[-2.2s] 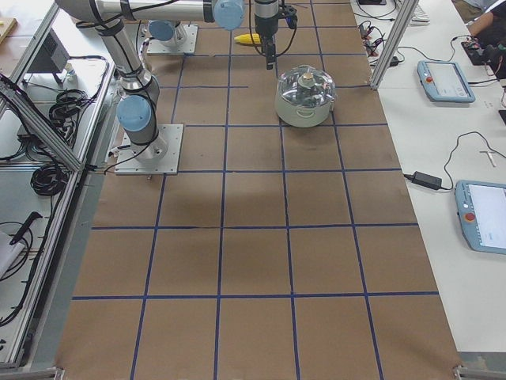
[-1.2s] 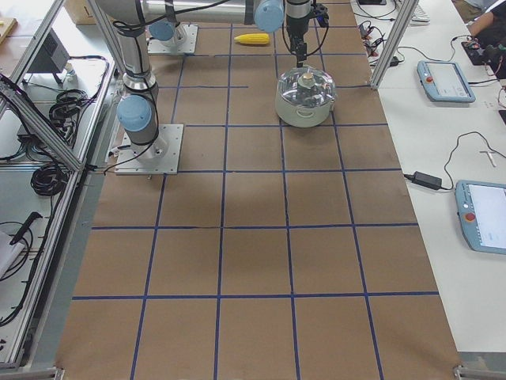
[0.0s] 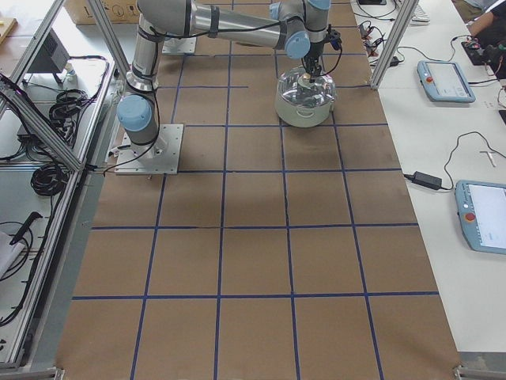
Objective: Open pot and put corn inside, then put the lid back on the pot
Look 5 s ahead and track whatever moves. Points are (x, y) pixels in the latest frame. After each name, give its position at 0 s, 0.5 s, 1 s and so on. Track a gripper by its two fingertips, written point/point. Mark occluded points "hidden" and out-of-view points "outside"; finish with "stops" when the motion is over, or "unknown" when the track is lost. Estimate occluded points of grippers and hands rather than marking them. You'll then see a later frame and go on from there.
glass pot lid: (306, 85) (300, 79) (294, 73) (288, 69) (279, 71) (270, 74) (265, 76) stops
yellow corn cob: hidden hidden hidden (252, 39) (253, 38) (253, 38) (263, 38) (281, 41) (293, 57) (306, 73) (305, 84)
robot's left gripper: outside outside outside (258, 14)/(257, 23) (257, 33)/(256, 42) (258, 38)/(257, 44) (265, 37)/(265, 40) (286, 41)/(286, 44) (306, 53)/(306, 56) (313, 73)/(312, 76) (312, 83)/(311, 86)
robot's right gripper: (308, 74)/(312, 83) (307, 74)/(311, 81) (301, 61)/(305, 68) (286, 54)/(289, 63) (272, 59)/(274, 67) (269, 61)/(271, 70) (268, 62)/(270, 70) stops

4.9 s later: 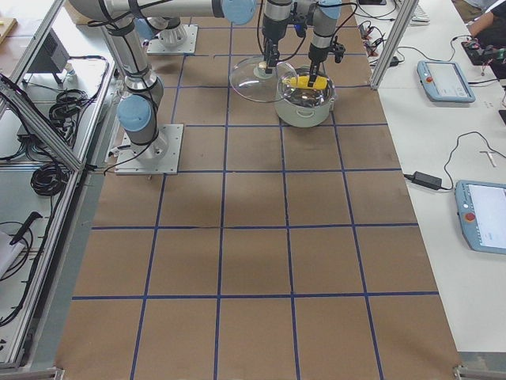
glass pot lid: (263, 78) (263, 78) (265, 78) (275, 78) (289, 79) (303, 81) stops
yellow corn cob: (305, 82) (305, 93) stops
robot's left gripper: (312, 82)/(311, 85) (313, 79)/(312, 88) (312, 57)/(311, 69) (309, 27)/(309, 38) outside/(290, 10) outside stops
robot's right gripper: (267, 65)/(269, 74) (267, 65)/(269, 74) (267, 64)/(269, 73) (278, 64)/(280, 72) (296, 67)/(300, 74) (308, 69)/(312, 77) (307, 72)/(311, 79) stops

